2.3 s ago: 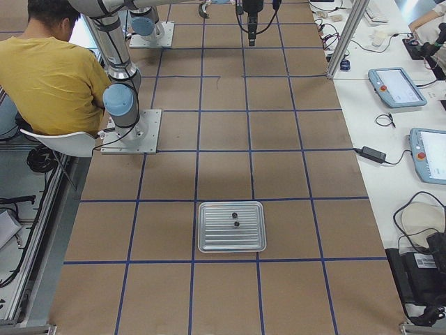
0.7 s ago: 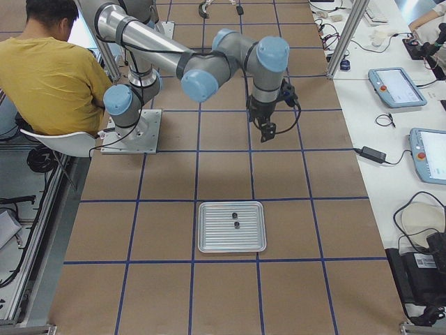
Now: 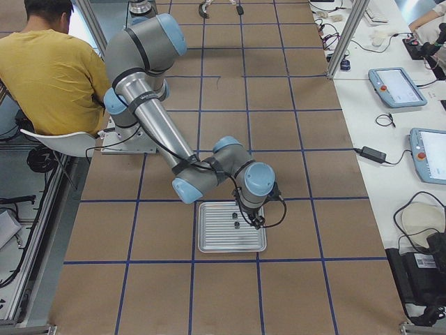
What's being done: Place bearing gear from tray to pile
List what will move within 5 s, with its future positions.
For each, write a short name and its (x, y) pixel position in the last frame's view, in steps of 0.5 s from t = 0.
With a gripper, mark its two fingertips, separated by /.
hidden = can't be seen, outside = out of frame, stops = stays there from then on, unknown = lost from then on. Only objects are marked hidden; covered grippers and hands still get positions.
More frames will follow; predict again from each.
small black bearing gear: (237, 224) hidden hidden hidden hidden hidden (250, 224) (253, 182) (257, 121) (258, 72) (248, 68)
robot's right gripper: (239, 205)/(252, 225) (224, 218)/(238, 234) (227, 216)/(243, 231) (228, 216)/(244, 230) (230, 220)/(241, 229) (233, 223)/(239, 228) (239, 224)/(243, 228) (266, 184)/(270, 188) (275, 111)/(277, 114) (254, 65)/(254, 68) (237, 60)/(237, 63)

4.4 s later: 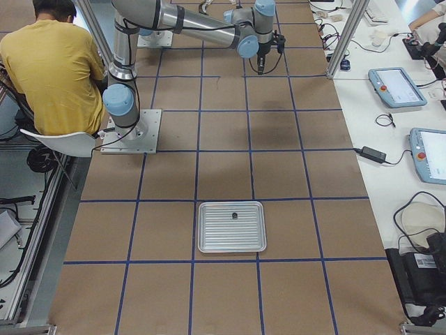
small black bearing gear: (260, 73) (250, 69) (240, 65) hidden hidden (238, 64) (238, 64) (239, 62) (243, 44) (247, 27) hidden
robot's left gripper: outside outside outside/(233, 1) (238, 4)/(239, 13) (245, 30)/(244, 40) (244, 49)/(241, 59) (241, 56)/(238, 66) (239, 60)/(237, 66) (239, 61)/(238, 63) (247, 33)/(247, 36) (244, 2)/(244, 4)
robot's right gripper: (261, 71)/(261, 75) (239, 60)/(238, 63) (245, 57)/(243, 65) (259, 82)/(262, 96) (251, 142)/(256, 161) (241, 195)/(244, 216) (236, 202)/(238, 223) (235, 203)/(237, 222) (236, 208)/(237, 219) (233, 214)/(234, 219) (244, 191)/(245, 196)

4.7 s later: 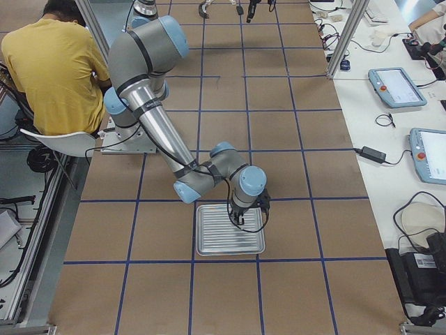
small black bearing gear: hidden hidden (259, 84) (252, 77) (241, 66) stops
robot's left gripper: (248, 20)/(248, 22) outside outside/(231, 1) (227, 4)/(227, 5) (226, 6)/(226, 7) (226, 3)/(226, 8) (242, 3)/(241, 10) (251, 25)/(250, 34) (249, 47)/(246, 56) (247, 60)/(244, 69) (245, 63)/(242, 72)
robot's right gripper: (234, 212)/(235, 218) (252, 170)/(252, 175) (262, 104)/(263, 108) (249, 70)/(249, 73) (242, 64)/(242, 67) (251, 62)/(251, 73) (250, 61)/(252, 75) (238, 40)/(241, 54) (240, 49)/(244, 62) stops

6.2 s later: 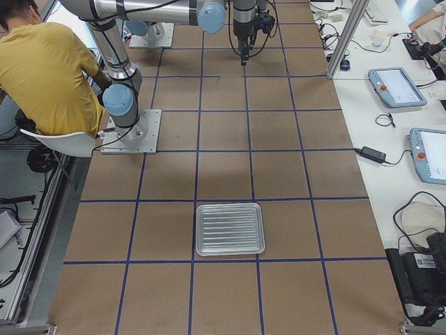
robot's left gripper: (250, 49)/(250, 51) (250, 14)/(249, 17) (237, 4)/(237, 6) (232, 7)/(232, 8) (230, 8)/(230, 10) (228, 8)/(228, 9) (227, 8)/(227, 10) (227, 5)/(227, 10) (226, 5)/(226, 11) (226, 6)/(226, 11) (228, 3)/(228, 8)

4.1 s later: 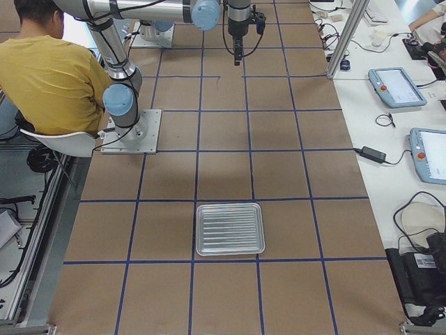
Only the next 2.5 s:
robot's left gripper: (226, 5)/(226, 11) (226, 7)/(226, 11) (231, 1)/(231, 7) outside outside outside

